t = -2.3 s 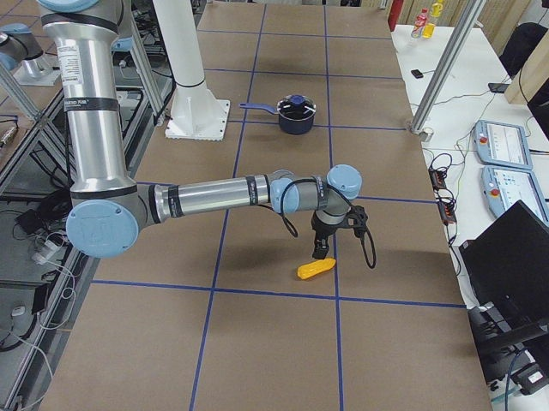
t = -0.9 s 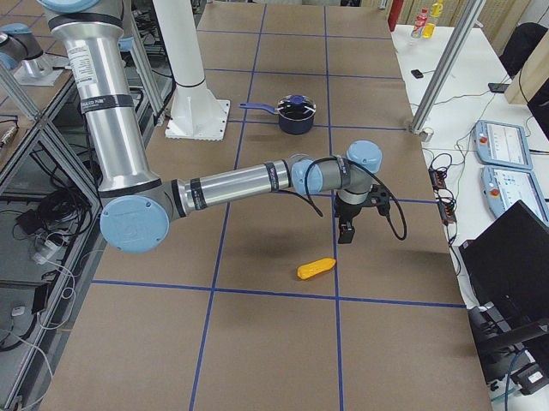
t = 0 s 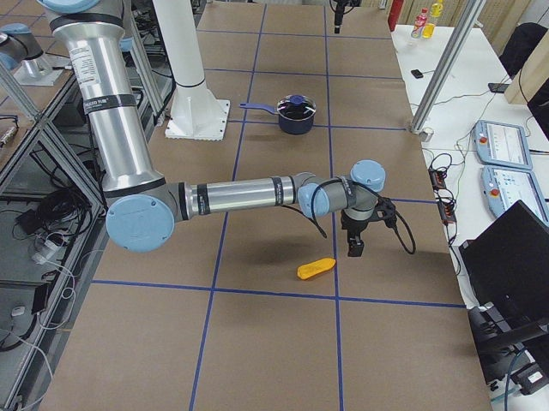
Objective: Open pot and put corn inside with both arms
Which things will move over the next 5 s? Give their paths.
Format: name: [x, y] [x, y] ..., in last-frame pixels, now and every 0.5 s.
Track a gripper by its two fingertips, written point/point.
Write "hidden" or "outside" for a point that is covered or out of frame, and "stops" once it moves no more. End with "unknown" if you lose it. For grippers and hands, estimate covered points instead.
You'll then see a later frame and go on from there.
yellow corn cob: [316, 268] [316, 268] [316, 268] [316, 268] [316, 268] [316, 268] [316, 268] [317, 266] [318, 265] [324, 256] [334, 239]
robot's left gripper: [339, 26]/[337, 34] [328, 46]/[324, 56] [317, 60]/[313, 70] [315, 69]/[310, 79] [314, 71]/[309, 81] [314, 71]/[309, 81] [314, 71]/[309, 81] [314, 71]/[309, 81] [314, 71]/[309, 82] [314, 71]/[309, 82] [307, 78]/[301, 88]
robot's right gripper: [345, 229]/[351, 254] [343, 230]/[350, 255] [336, 226]/[342, 251] [326, 237]/[333, 261] [319, 245]/[327, 270] [315, 251]/[324, 273] [311, 254]/[320, 275] [307, 259]/[317, 278] [309, 265]/[314, 274] [315, 257]/[321, 266] [328, 234]/[334, 243]

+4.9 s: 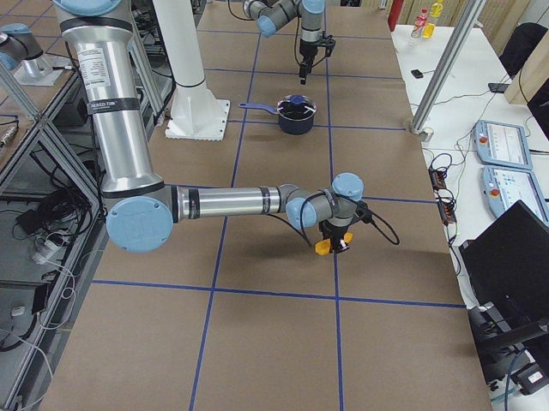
yellow corn cob: [333, 243] [337, 227] [341, 211] [341, 211] [341, 211] [340, 212] [340, 213] [340, 208] [336, 190] [325, 146] [316, 129]
glass lid with blue knob: [297, 105] [297, 105] [297, 105] [297, 105] [297, 105] [297, 105] [297, 105] [299, 104] [303, 100] [310, 90] [316, 79]
robot's left gripper: [309, 75]/[304, 86] [306, 84]/[300, 94] [304, 90]/[298, 101] [298, 95]/[292, 106] [299, 97]/[293, 108] [299, 101]/[294, 110] [299, 102]/[295, 109] [299, 101]/[295, 108] [306, 93]/[302, 100] [312, 84]/[309, 91] [319, 75]/[315, 82]
robot's right gripper: [325, 243]/[331, 251] [331, 216]/[337, 225] [333, 211]/[339, 219] [333, 211]/[339, 219] [333, 212]/[339, 220] [333, 212]/[339, 221] [332, 213]/[338, 222] [332, 213]/[338, 222] [329, 194]/[335, 202] [316, 143]/[319, 150] [306, 119]/[309, 126]

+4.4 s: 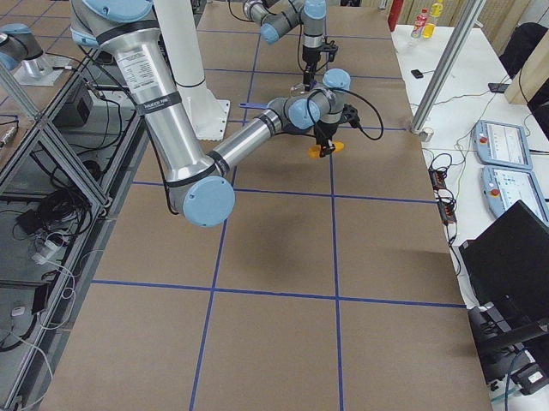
yellow corn cob: [326, 149] [317, 132] [308, 114] [300, 99] [298, 99] [298, 111] [298, 119] [298, 119] [298, 119] [298, 119] hidden
glass lid with blue knob: [309, 92] [315, 81] [321, 70] [325, 59] [322, 47] [314, 52] [308, 55] stops
robot's left gripper: [311, 86]/[308, 92] [318, 76]/[314, 83] [324, 66]/[320, 73] [329, 52]/[323, 58] [325, 42]/[319, 47] [320, 43]/[314, 48] [315, 44]/[310, 48] [312, 46]/[306, 50] [312, 45]/[305, 50] [317, 39]/[310, 45] [326, 15]/[322, 22]
robot's right gripper: [318, 149]/[322, 156] [307, 121]/[310, 129] [297, 108]/[301, 115] [294, 100]/[298, 106] [293, 100]/[297, 106] [291, 95]/[300, 106] [299, 87]/[309, 100] [306, 88]/[317, 102] [307, 93]/[318, 107] [319, 98]/[329, 113] [336, 134]/[344, 152]

